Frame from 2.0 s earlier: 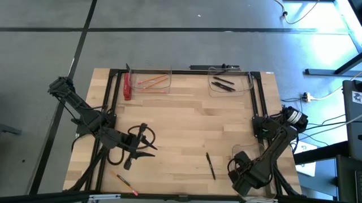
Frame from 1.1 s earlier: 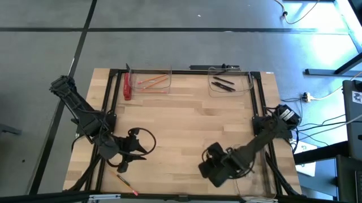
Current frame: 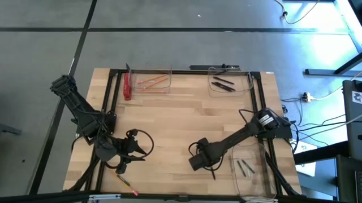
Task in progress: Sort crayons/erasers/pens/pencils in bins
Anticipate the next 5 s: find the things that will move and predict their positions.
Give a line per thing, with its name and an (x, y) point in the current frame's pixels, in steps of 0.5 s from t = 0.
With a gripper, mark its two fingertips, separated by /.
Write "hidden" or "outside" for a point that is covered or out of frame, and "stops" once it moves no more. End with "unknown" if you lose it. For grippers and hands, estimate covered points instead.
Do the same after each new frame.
black pen: (210, 166) (211, 166) (212, 166) (210, 164) (206, 152) (206, 137) (208, 120) (216, 96) (225, 76) (222, 77) (221, 76)
robot's left gripper: (146, 155)/(145, 160) (146, 155)/(145, 160) (146, 155)/(145, 160) (146, 155)/(145, 160) (146, 155)/(145, 160) (147, 153)/(146, 158) (149, 148)/(148, 153) (154, 137)/(154, 142) (159, 123)/(160, 128) (160, 114)/(162, 119) (160, 115)/(162, 119)
robot's right gripper: (206, 157)/(210, 155) (206, 158)/(209, 156) (205, 159)/(206, 158) (203, 157)/(205, 156) (201, 147)/(202, 146) (199, 130)/(201, 129) (200, 117)/(201, 116) (210, 92)/(210, 91) (219, 72)/(219, 71) (215, 76)/(216, 75) (215, 77)/(216, 74)

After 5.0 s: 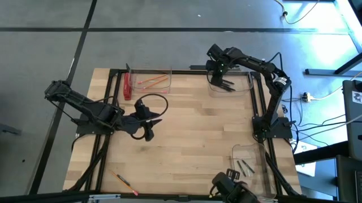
orange pencil with pink eraser: (124, 183) (124, 183) (124, 183) (124, 183) (124, 183) (124, 183) (124, 182) (127, 175) (134, 165) (137, 161) (138, 161)
robot's left gripper: (160, 115)/(162, 119) (153, 129)/(154, 133) (134, 152)/(133, 156) (126, 165)/(124, 170) (126, 177)/(124, 182) (126, 179)/(124, 183) (126, 178)/(124, 182) (128, 173)/(127, 177) (137, 159)/(137, 163) (138, 160)/(137, 164) (140, 154)/(139, 158)
robot's right gripper: (215, 77)/(216, 74) (216, 73)/(218, 68) (202, 93)/(202, 87) (193, 117)/(192, 111) (190, 124)/(188, 117) stops

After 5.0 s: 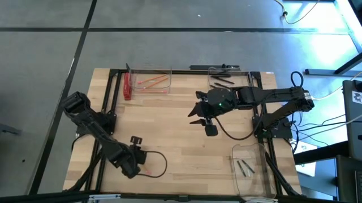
orange pencil with pink eraser: (138, 161) (138, 161) (138, 161) (138, 161) (138, 161) hidden (136, 162) (133, 164) (130, 166) stops
robot's left gripper: (140, 154)/(139, 158) (141, 156)/(140, 160) (141, 159)/(139, 163) (142, 157)/(141, 161) (142, 158)/(140, 161) (143, 156)/(141, 160) (146, 154)/(144, 157) (149, 150)/(148, 153) (151, 139)/(150, 143) (151, 133)/(151, 137) (152, 133)/(151, 137)

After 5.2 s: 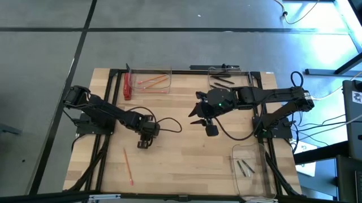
dark green crayon: hidden hidden hidden hidden hidden (167, 123) (173, 120) (176, 117) stops
robot's left gripper: (152, 133)/(151, 137) (151, 134)/(151, 137) (151, 135)/(151, 136) (153, 136)/(153, 136) (156, 137)/(156, 137) (163, 129)/(163, 129) (174, 118)/(174, 118) (177, 118)/(177, 118) stops
robot's right gripper: (191, 124)/(189, 117) (191, 124)/(190, 118) (191, 124)/(189, 118) (191, 124)/(189, 118) (191, 123)/(189, 117) (198, 125)/(196, 119) (202, 127)/(201, 120) (188, 122)/(187, 116) (184, 121)/(183, 115) (180, 119)/(180, 113) (180, 119)/(180, 115)

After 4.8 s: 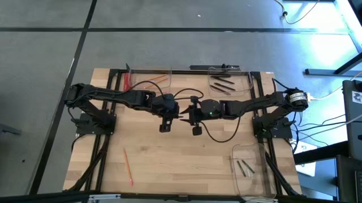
dark green crayon: (176, 117) (177, 117) (177, 117) (177, 117) (179, 116) (187, 115) (201, 125) (214, 143) hidden hidden hidden
robot's left gripper: (178, 117)/(178, 117) (178, 117)/(178, 117) (178, 117)/(178, 118) (178, 115)/(178, 119) (176, 115)/(176, 119) (170, 108)/(171, 113) (162, 119)/(162, 125) (158, 130)/(157, 136) (157, 132)/(155, 138) (155, 136)/(153, 142) (154, 137)/(153, 143)
robot's right gripper: (180, 119)/(180, 114) (180, 117)/(180, 116) (180, 117)/(180, 116) (180, 117)/(180, 116) (181, 117)/(181, 116) (192, 114)/(192, 113) (206, 122)/(206, 121) (223, 148)/(223, 147) (251, 167)/(252, 166) (247, 175)/(247, 174) (245, 176)/(245, 174)

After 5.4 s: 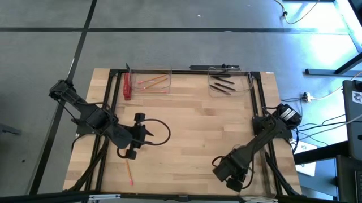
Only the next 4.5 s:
robot's left gripper: (154, 136)/(152, 142) (137, 136)/(138, 141) (130, 147)/(133, 151) (128, 170)/(132, 172) (126, 184)/(130, 185) (129, 181)/(133, 182) (130, 183)/(134, 184) (130, 184)/(135, 185) (130, 181)/(134, 182) (132, 180)/(132, 180)
robot's right gripper: (243, 178)/(244, 174) (245, 179)/(248, 174) (210, 152)/(213, 147) (197, 138)/(199, 131) (186, 154)/(185, 146) (186, 154)/(184, 146) (186, 153)/(184, 146) (185, 150)/(183, 143) stops

